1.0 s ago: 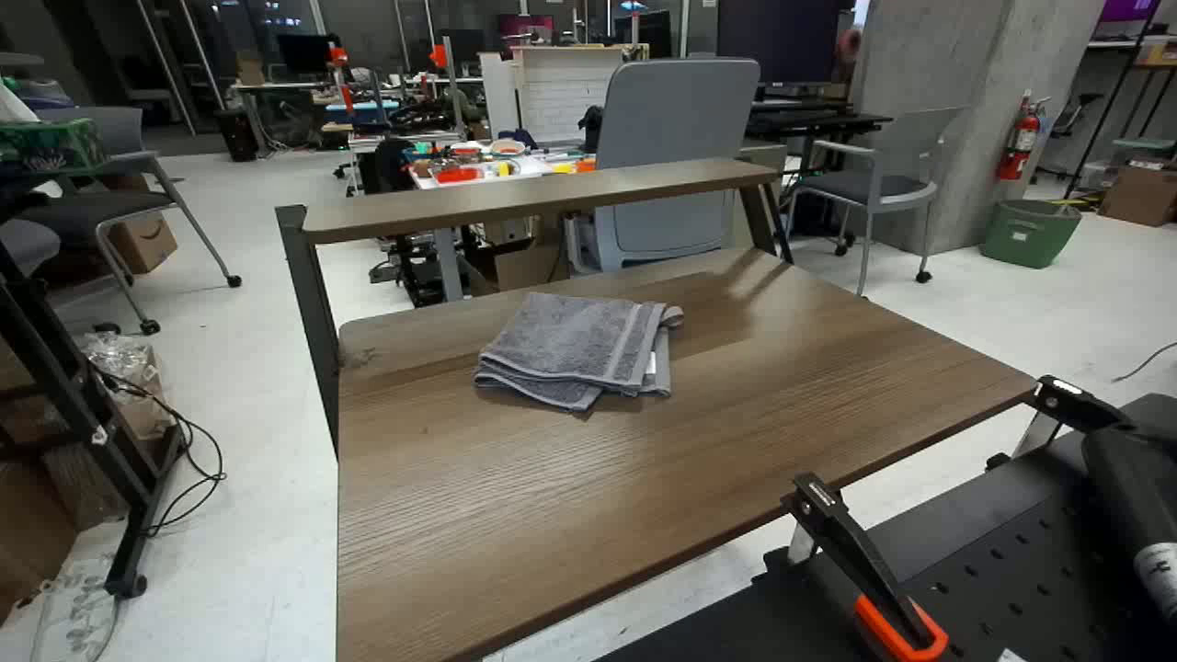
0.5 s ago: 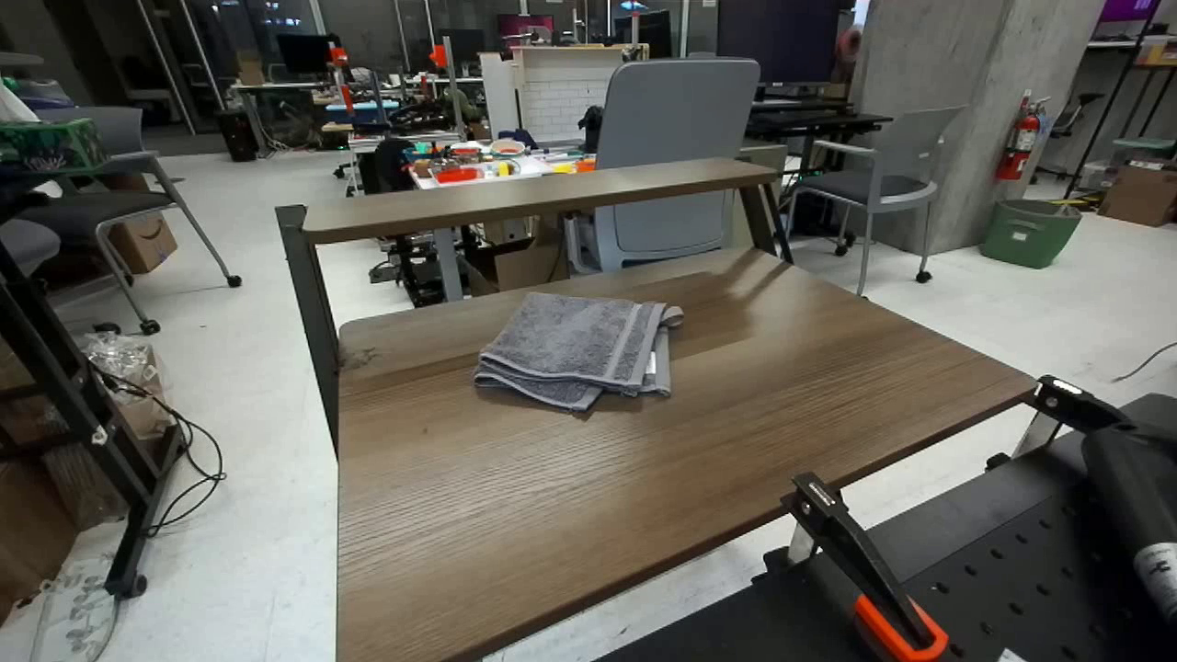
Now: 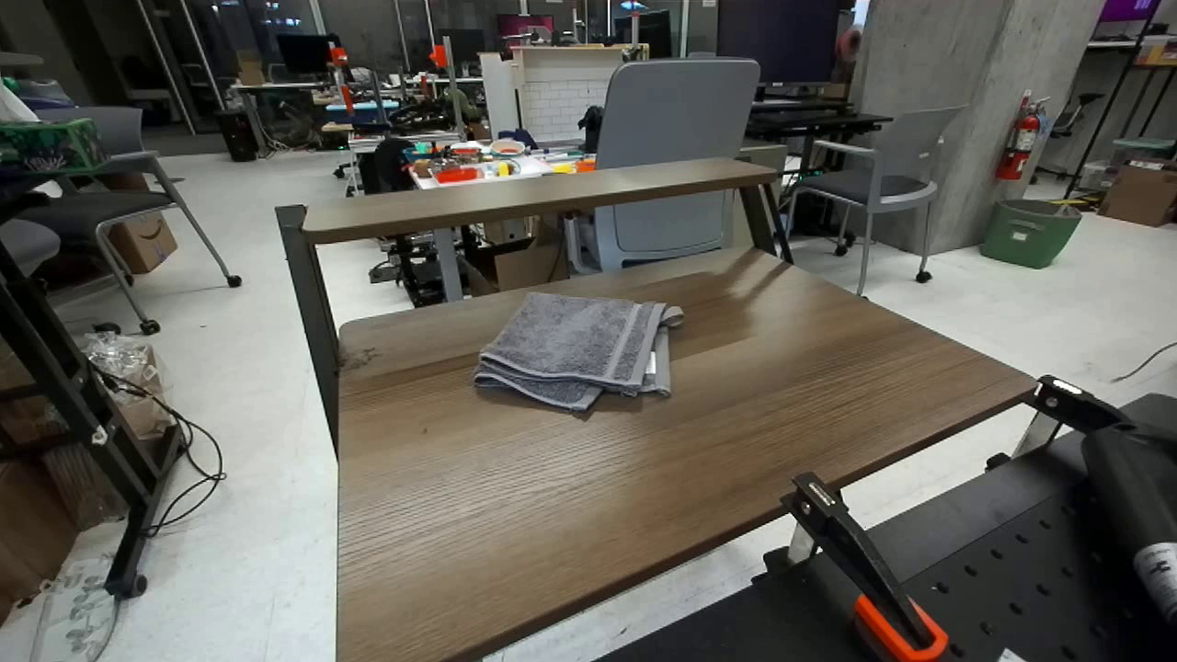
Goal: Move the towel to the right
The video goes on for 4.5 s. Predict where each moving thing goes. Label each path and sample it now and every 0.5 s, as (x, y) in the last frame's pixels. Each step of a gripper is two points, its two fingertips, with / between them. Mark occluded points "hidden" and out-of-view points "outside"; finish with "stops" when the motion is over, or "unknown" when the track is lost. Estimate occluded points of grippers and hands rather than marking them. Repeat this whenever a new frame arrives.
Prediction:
gray folded towel: (577, 349) (577, 349) (577, 349) (577, 349) (577, 349) (577, 349) (577, 349) (577, 349) (641, 338) (720, 325)
black robot gripper: outside outside outside outside (822, 136)/(947, 121) (625, 279)/(737, 265) (581, 310)/(678, 297) (547, 332)/(631, 321) (604, 325)/(681, 319) (683, 312)/(755, 312)

